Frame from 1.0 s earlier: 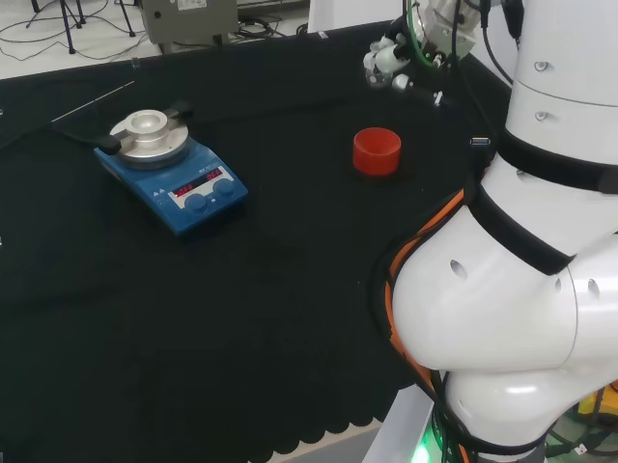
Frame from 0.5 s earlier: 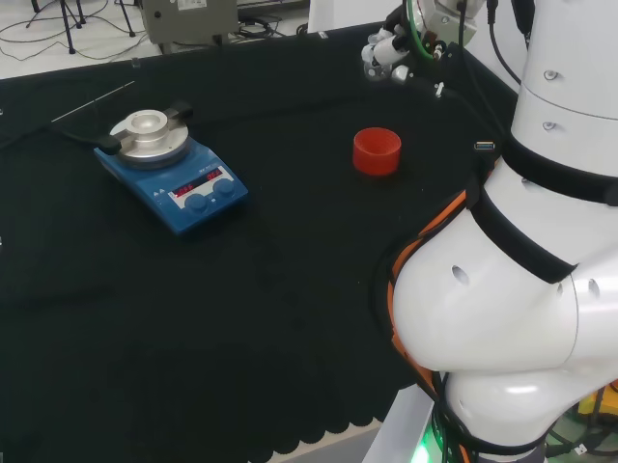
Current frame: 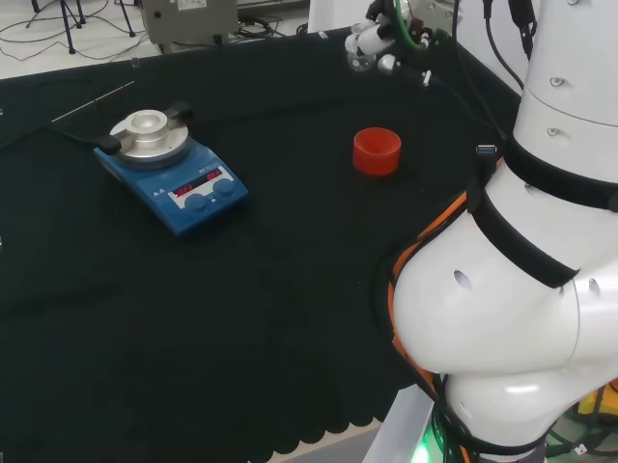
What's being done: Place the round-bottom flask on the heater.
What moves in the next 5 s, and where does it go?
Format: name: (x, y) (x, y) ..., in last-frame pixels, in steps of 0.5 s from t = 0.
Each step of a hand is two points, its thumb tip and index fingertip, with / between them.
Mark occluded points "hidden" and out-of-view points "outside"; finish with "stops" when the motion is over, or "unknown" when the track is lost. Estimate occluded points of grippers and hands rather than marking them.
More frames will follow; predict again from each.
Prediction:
clear glass round-bottom flask: (360, 54) (322, 47) (284, 41) (247, 44) (210, 47) (185, 51) (170, 58) (154, 64) (147, 72) (145, 81) (144, 89)
five-fingered robot hand: (351, 45)/(356, 31) (313, 37)/(318, 22) (275, 32)/(279, 16) (238, 35)/(241, 20) (201, 39)/(203, 23) (176, 42)/(177, 27) (160, 50)/(161, 33) (144, 57)/(146, 39) (137, 66)/(139, 48) (136, 75)/(137, 58) (135, 84)/(135, 67)

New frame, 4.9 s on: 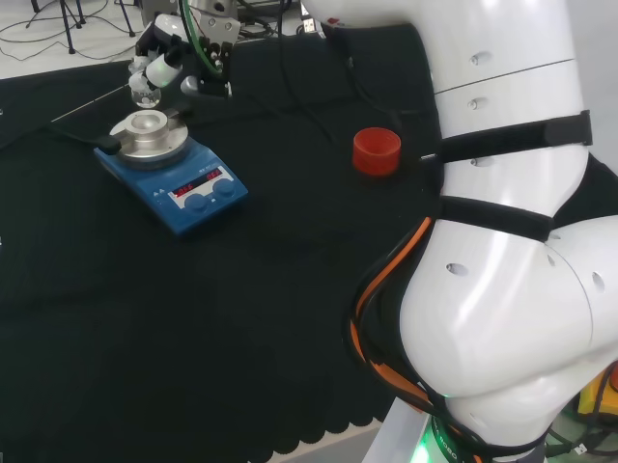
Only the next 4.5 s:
clear glass round-bottom flask: (144, 89) (144, 92) (143, 96) (143, 100) (143, 105) (144, 109) (145, 113) stops
five-fingered robot hand: (135, 83)/(135, 67) (135, 87)/(135, 71) (134, 91)/(134, 75) (133, 95)/(133, 79) (132, 99)/(132, 83) (134, 104)/(134, 87) (135, 108)/(135, 92) (135, 109)/(135, 92) (137, 108)/(137, 92) (139, 106)/(140, 81)

